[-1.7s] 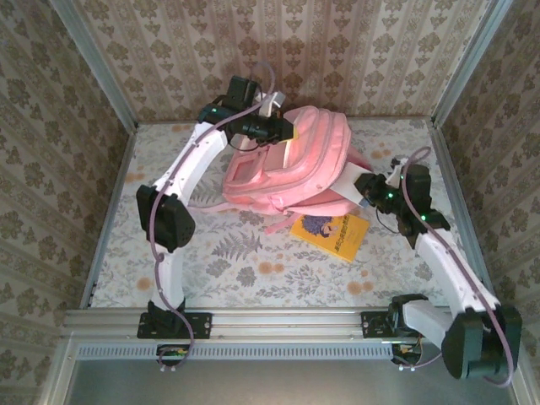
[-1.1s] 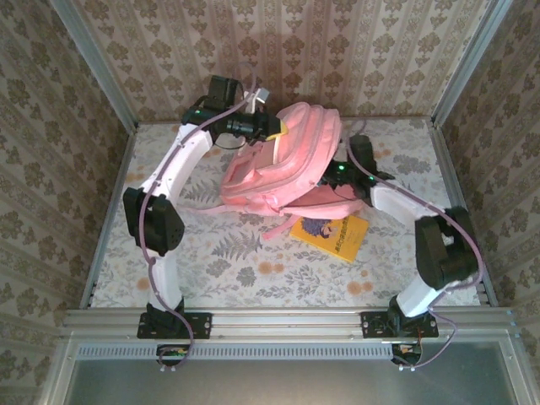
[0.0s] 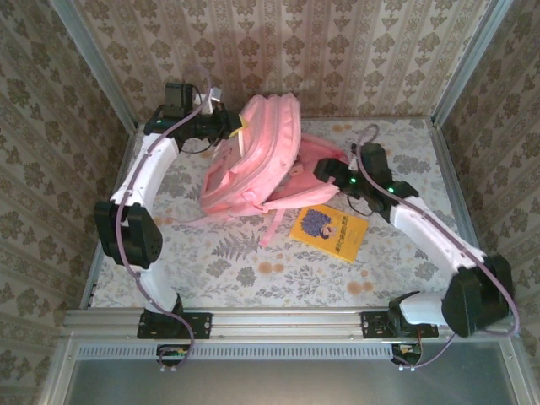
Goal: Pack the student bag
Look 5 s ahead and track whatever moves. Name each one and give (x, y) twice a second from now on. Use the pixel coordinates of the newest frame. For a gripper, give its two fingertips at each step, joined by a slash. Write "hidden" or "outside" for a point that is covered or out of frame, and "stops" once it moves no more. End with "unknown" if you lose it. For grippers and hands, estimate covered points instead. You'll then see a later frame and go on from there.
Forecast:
pink backpack: (262, 162) (259, 165) (255, 168) stops
yellow book: (329, 232) (321, 234) (312, 236) (309, 237) (308, 238) (297, 242) (292, 244) (290, 248) (288, 247) (287, 247) (296, 239)
robot's left gripper: (245, 125)/(245, 125) (256, 145)/(261, 143) (243, 178)/(257, 173) (249, 232)/(263, 228) (267, 239)/(281, 236) (268, 241)/(282, 239) (267, 245)/(280, 243) (267, 248)/(279, 247) (267, 252)/(279, 251) (263, 253)/(276, 252) (256, 234)/(271, 231)
robot's right gripper: (317, 169)/(339, 180) (347, 204)/(370, 216) (331, 222)/(353, 232) (318, 242)/(341, 247) (322, 223)/(345, 232) (300, 243)/(320, 248) (295, 238)/(308, 248) (296, 246)/(305, 252) (292, 242)/(300, 247) (297, 247)/(297, 247) (307, 242)/(309, 243)

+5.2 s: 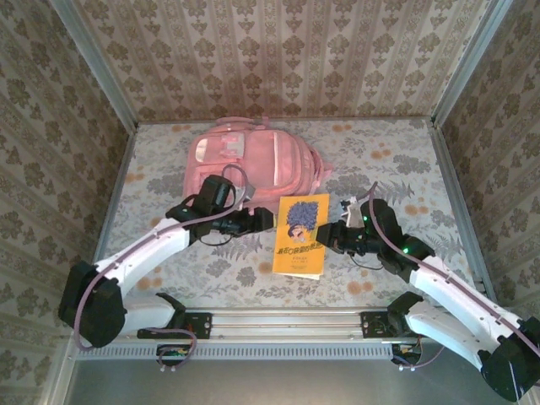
pink backpack: (252, 170) (252, 170) (252, 170) (252, 170) (252, 171) (252, 172) (253, 172) (256, 172) (258, 171) (259, 172) (264, 177)
yellow book: (301, 235) (294, 216) (290, 192) (286, 170) (299, 161) (332, 170) (350, 179) (344, 189) (339, 198) (346, 199) (356, 199)
robot's left gripper: (259, 228)/(275, 224) (284, 210)/(291, 206) (287, 197)/(289, 195) (274, 163)/(275, 161) (280, 161)/(280, 159) (273, 169)/(279, 158) (271, 165)/(283, 160) (279, 164)/(290, 159) (287, 158)/(290, 157) (284, 155)/(285, 155) (268, 166)/(268, 166)
robot's right gripper: (312, 235)/(314, 237) (308, 218)/(309, 219) (308, 201)/(317, 212) (307, 188)/(312, 206) (296, 176)/(297, 189) (319, 179)/(320, 181) (350, 196)/(352, 199) (345, 207)/(346, 209) (343, 206)/(345, 209) (350, 204)/(353, 206) (356, 208)/(359, 210)

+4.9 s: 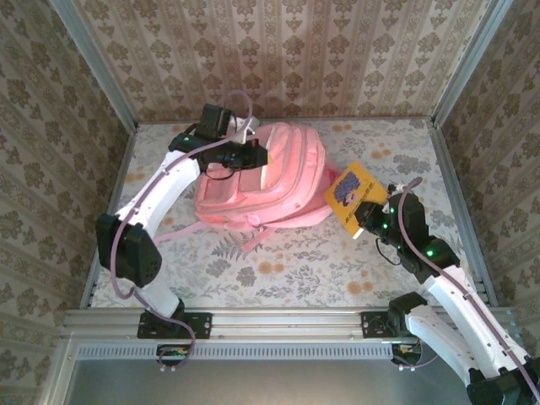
pink backpack: (264, 176) (264, 182) (264, 187) (263, 192) (266, 197) (269, 201) stops
robot's left gripper: (270, 161)/(270, 161) (265, 166)/(265, 166) (267, 167)/(267, 167) (264, 165)/(264, 165) (264, 166)/(264, 166) (294, 189)/(294, 189) (259, 179)/(271, 177) (223, 189)/(236, 184) (213, 189)/(224, 182) (212, 191)/(223, 184) (210, 223)/(223, 213)
robot's right gripper: (359, 206)/(362, 208) (333, 209)/(335, 210) (308, 196)/(310, 199) (264, 182)/(274, 193) (298, 184)/(313, 199) (343, 203)/(358, 210) (291, 253)/(300, 250) (264, 271)/(276, 265) (256, 265)/(271, 262) (260, 262)/(271, 261) (263, 263)/(264, 263)

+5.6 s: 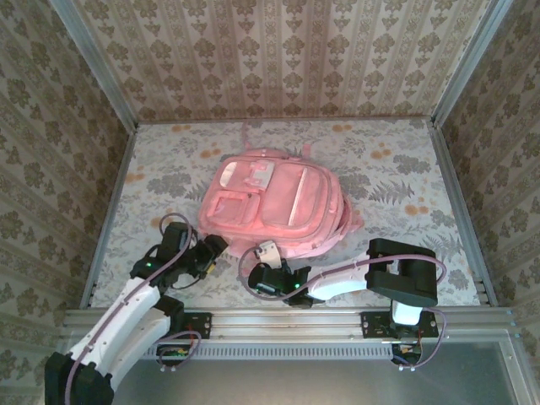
pink backpack: (273, 203) (273, 204) (273, 204) (271, 204) (270, 204) (272, 204) (279, 198) (287, 191) (294, 185) (277, 170) (277, 166)
robot's left gripper: (215, 261)/(225, 246) (221, 252)/(227, 242) (223, 244)/(223, 244) (216, 238)/(217, 238) (215, 236)/(215, 235) (217, 235)/(217, 235) (238, 231)/(238, 231) (259, 216)/(259, 216) (248, 218)/(248, 218) (251, 213)/(251, 213) (258, 207)/(258, 207)
robot's right gripper: (261, 267)/(261, 266) (259, 267)/(260, 267) (261, 268)/(261, 268) (266, 266)/(267, 266) (276, 266)/(277, 266) (278, 274)/(288, 268) (290, 264)/(302, 256) (299, 253)/(312, 244) (328, 217)/(338, 216) (300, 205)/(313, 202) (300, 237)/(316, 229)

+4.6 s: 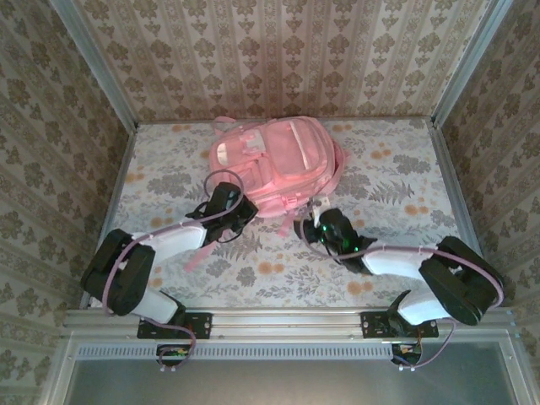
robot's left gripper: (255, 210)/(255, 210) (258, 207)/(258, 207) (257, 207)/(257, 207) (257, 206)/(257, 206) (257, 206)/(257, 205) (255, 206)/(255, 206) (251, 207)/(251, 207) (246, 208)/(247, 208) (238, 208)/(239, 208) (226, 198)/(230, 194) (225, 223)/(234, 208)
robot's right gripper: (298, 218)/(311, 213) (297, 234)/(312, 225) (290, 223)/(306, 215) (289, 216)/(305, 211) (298, 215)/(300, 214) (301, 216)/(301, 215) (304, 213)/(305, 213) (311, 212)/(311, 212) (313, 213)/(313, 213) (301, 213)/(302, 213) (289, 219)/(290, 219)

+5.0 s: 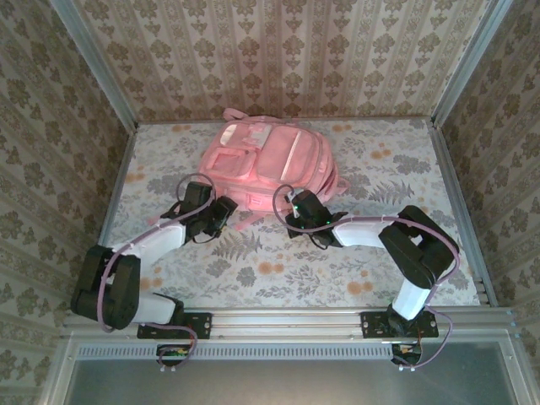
pink backpack: (267, 165) (267, 165) (265, 167) (260, 170) (259, 171) (263, 165) (260, 165) (259, 165) (258, 165) (257, 167) (255, 170)
robot's left gripper: (225, 223)/(234, 208) (234, 206)/(239, 196) (233, 202)/(234, 202) (227, 208)/(227, 208) (227, 206)/(227, 206) (216, 196)/(224, 189) (218, 230)/(226, 216) (237, 213)/(242, 201) (241, 204)/(241, 204) (238, 207)/(238, 207) (233, 212)/(233, 212)
robot's right gripper: (289, 219)/(289, 219) (285, 219)/(285, 219) (288, 223)/(288, 223) (297, 220)/(297, 220) (303, 220)/(303, 220) (286, 225)/(286, 225) (275, 228)/(275, 228) (273, 228)/(273, 228) (275, 228)/(276, 228) (284, 223)/(284, 223) (287, 220)/(288, 220)

